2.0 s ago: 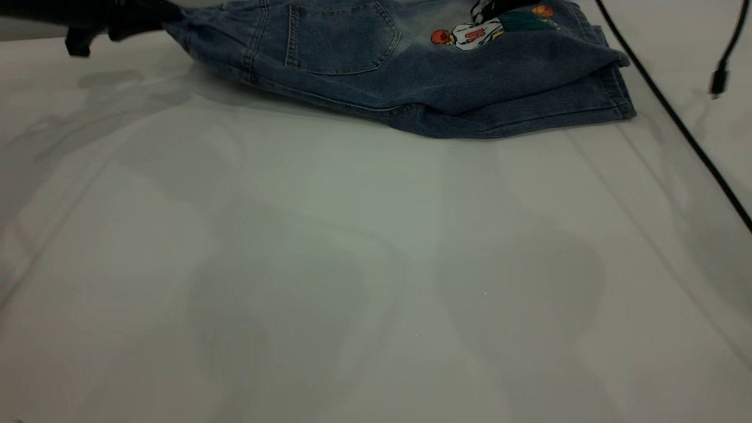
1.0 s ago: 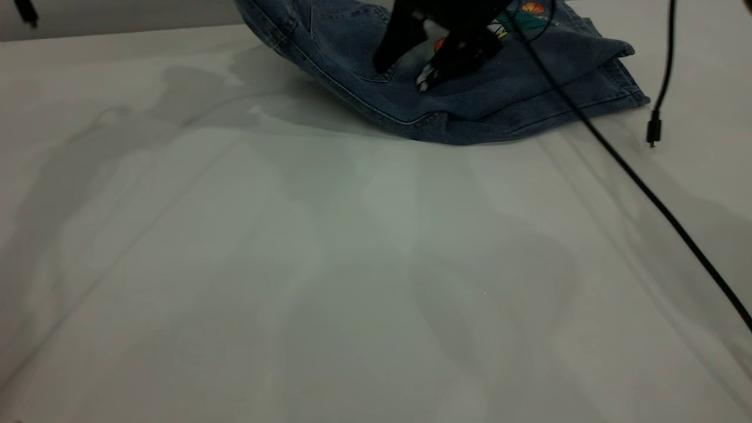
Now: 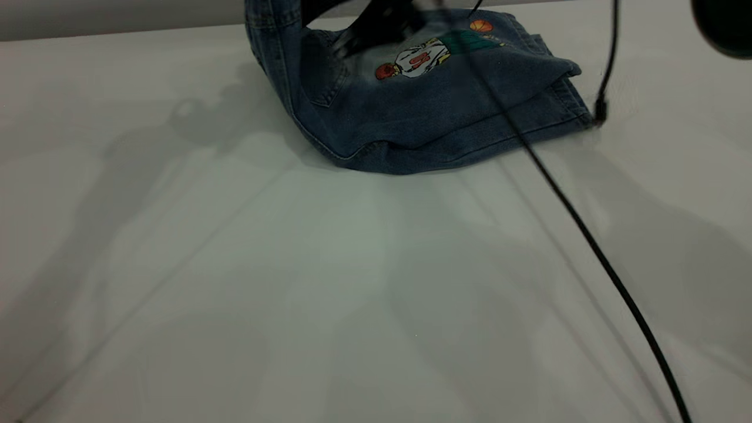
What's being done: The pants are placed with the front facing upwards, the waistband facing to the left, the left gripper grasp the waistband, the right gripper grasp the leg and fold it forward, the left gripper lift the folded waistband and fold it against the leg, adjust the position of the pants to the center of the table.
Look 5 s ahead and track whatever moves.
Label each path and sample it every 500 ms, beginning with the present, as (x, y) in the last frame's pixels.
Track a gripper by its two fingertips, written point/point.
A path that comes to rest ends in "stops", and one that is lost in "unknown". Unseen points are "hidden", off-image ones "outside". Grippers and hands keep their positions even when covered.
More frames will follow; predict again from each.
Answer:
blue denim shorts: (415, 85) (420, 87) (430, 87) (434, 86) (437, 85) (439, 86) (439, 87) (439, 87) (439, 87) (439, 88) (438, 94)
left gripper: outside outside outside outside outside outside outside outside (407, 83)/(365, 76) (404, 98)/(366, 83) (405, 120)/(378, 95)
right gripper: (337, 54)/(301, 24) (517, 17)/(486, 1) (533, 34)/(485, 22) (562, 30)/(514, 16) (590, 26)/(543, 11) (615, 18)/(578, 2) outside outside outside outside outside

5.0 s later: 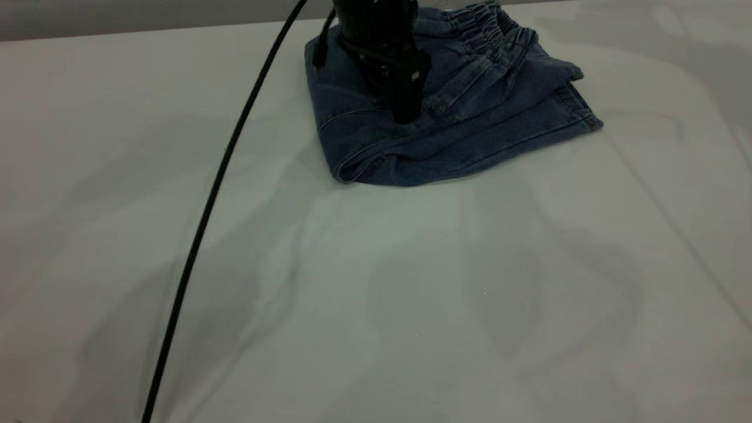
blue denim shorts: (438, 95) (438, 95) (438, 95) (438, 95) (439, 107) (440, 120) stops
left gripper: (405, 121)/(380, 96) (438, 45)/(389, 30) (428, 80)/(382, 70) (423, 96)/(384, 90) (426, 62)/(388, 54) (430, 25)/(392, 17) outside outside outside outside outside

